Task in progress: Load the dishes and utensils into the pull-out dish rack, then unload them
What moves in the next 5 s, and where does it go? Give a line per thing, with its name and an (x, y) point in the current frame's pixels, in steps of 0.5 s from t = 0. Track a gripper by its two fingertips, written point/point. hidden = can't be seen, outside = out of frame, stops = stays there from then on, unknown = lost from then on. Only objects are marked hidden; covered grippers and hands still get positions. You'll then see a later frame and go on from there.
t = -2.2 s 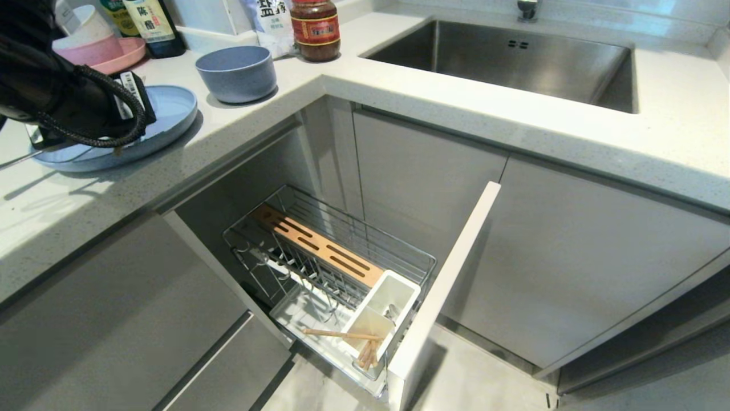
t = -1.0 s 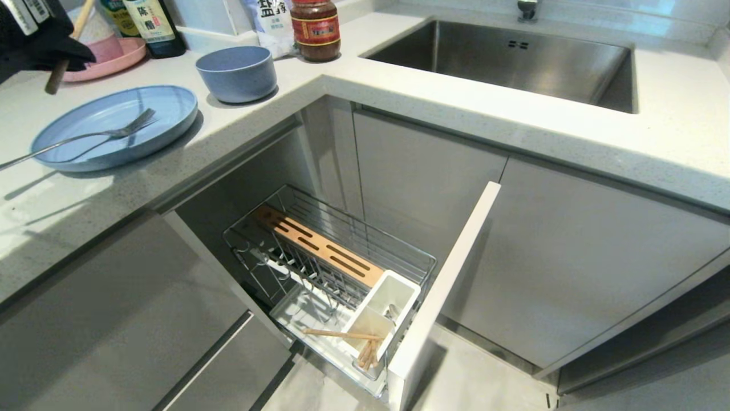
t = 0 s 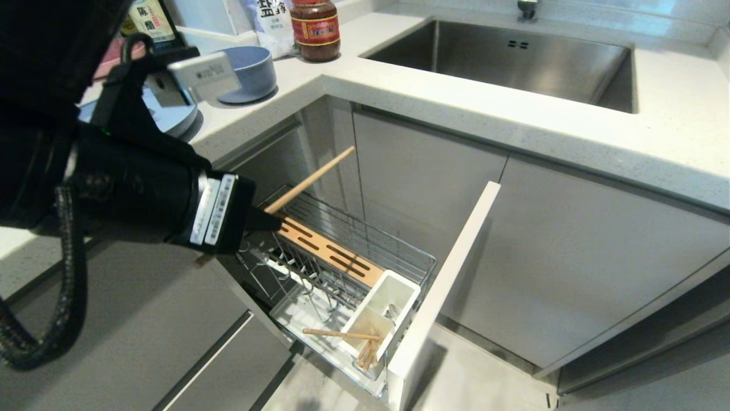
wooden chopstick: (277, 205) (277, 258) (276, 310) (288, 339) (304, 350) (318, 350) (330, 349) (337, 353) (343, 354) (351, 349) (355, 336)
robot's left gripper: (274, 229)/(278, 230) (261, 305)/(264, 308) (256, 340)/(258, 343) (264, 357)/(266, 361) (287, 366)/(288, 369) (304, 365)/(305, 368) (321, 362)/(323, 365) (329, 366)/(331, 368) (333, 367)/(335, 369) (326, 358)/(342, 381) (318, 342)/(349, 386)

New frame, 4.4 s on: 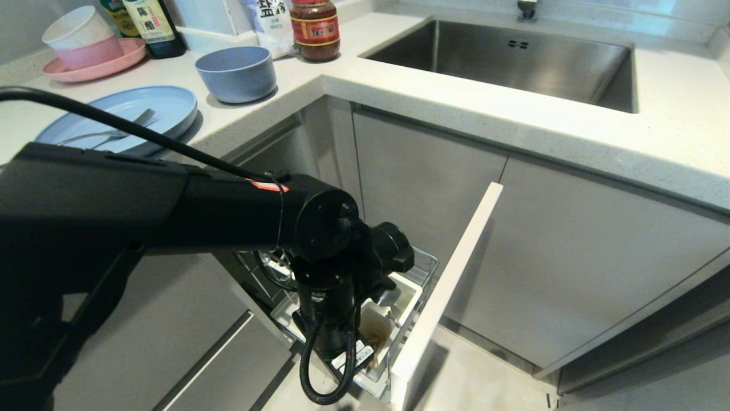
wooden chopstick: (350, 352) (354, 339) (357, 331) stops
robot's left gripper: (329, 362)/(339, 377) (320, 345)/(349, 386) (306, 327)/(346, 378) (286, 311)/(317, 345) (264, 237)/(265, 237) (126, 103)/(128, 103) outside outside outside outside (23, 140)/(46, 140)

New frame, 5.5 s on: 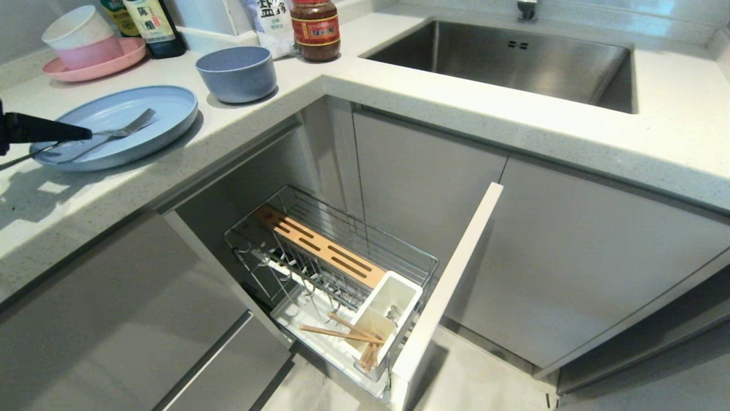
metal fork: (78, 138) (78, 138) (78, 138) (77, 138) (75, 139) (72, 140) (54, 113) (32, 78) (76, 71) (162, 184) (255, 249)
robot's left gripper: (53, 141)/(98, 145) (64, 146)/(115, 155) (65, 145)/(119, 155) (68, 146)/(122, 156) (74, 148)/(119, 156) (93, 150)/(94, 150) (89, 145)/(91, 146) (54, 92)/(56, 91) (103, 78)/(104, 77) (220, 179)/(222, 179) (309, 271)/(311, 271)

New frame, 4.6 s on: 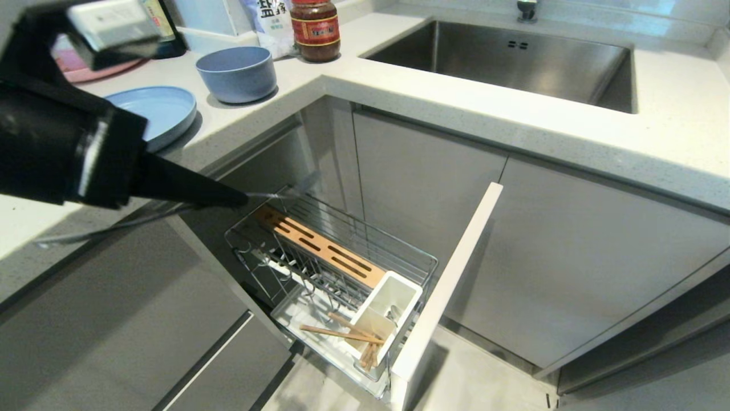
metal fork: (180, 210) (274, 259) (324, 284) (350, 297) (365, 304) (374, 307) (378, 312) stops
robot's left gripper: (246, 209)/(248, 209) (318, 276)/(320, 276) (353, 292)/(355, 293) (368, 306)/(370, 307) (375, 308)/(377, 308) (381, 310)/(383, 311) (383, 313)/(385, 314) (381, 312)/(384, 313) (367, 308)/(399, 316) (358, 298)/(404, 308) (349, 277)/(388, 282)

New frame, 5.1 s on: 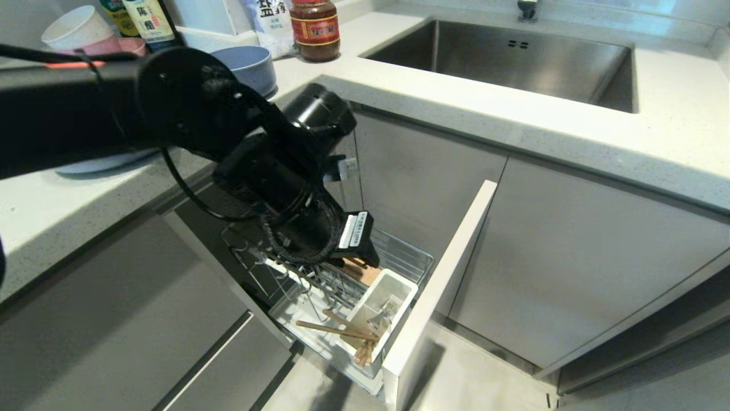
robot's left gripper: (346, 268)/(377, 271) (317, 222)/(318, 222) (238, 109)/(239, 109) (209, 52)/(210, 52) (231, 40)/(232, 40) (245, 45)/(246, 45) (248, 52)/(249, 52) (256, 65)/(257, 65) (241, 61)/(275, 71) (234, 62)/(285, 77) (234, 69)/(289, 86)

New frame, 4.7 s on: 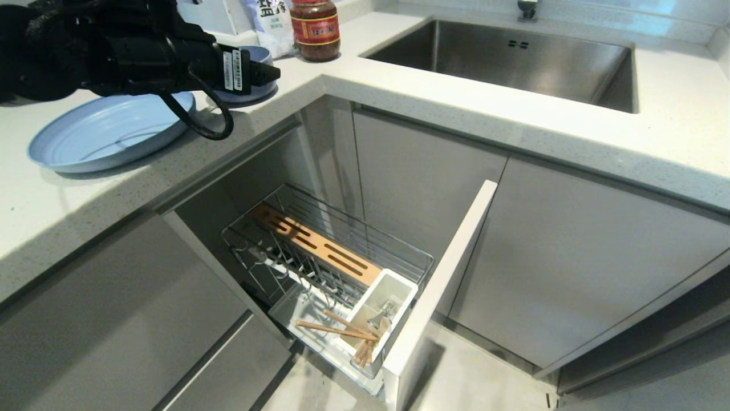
blue bowl: (236, 74) (235, 72) (232, 69) (224, 64) (217, 58) (215, 19) (263, 42) (307, 77) (346, 135) (372, 179) (371, 196)
robot's left gripper: (233, 66)/(287, 82) (235, 72)/(291, 90) (244, 76)/(284, 89) (262, 79)/(264, 80) (259, 67)/(260, 68) outside outside (323, 44)/(324, 42) (366, 111)/(366, 109) (375, 154)/(376, 153) (373, 176)/(374, 175)

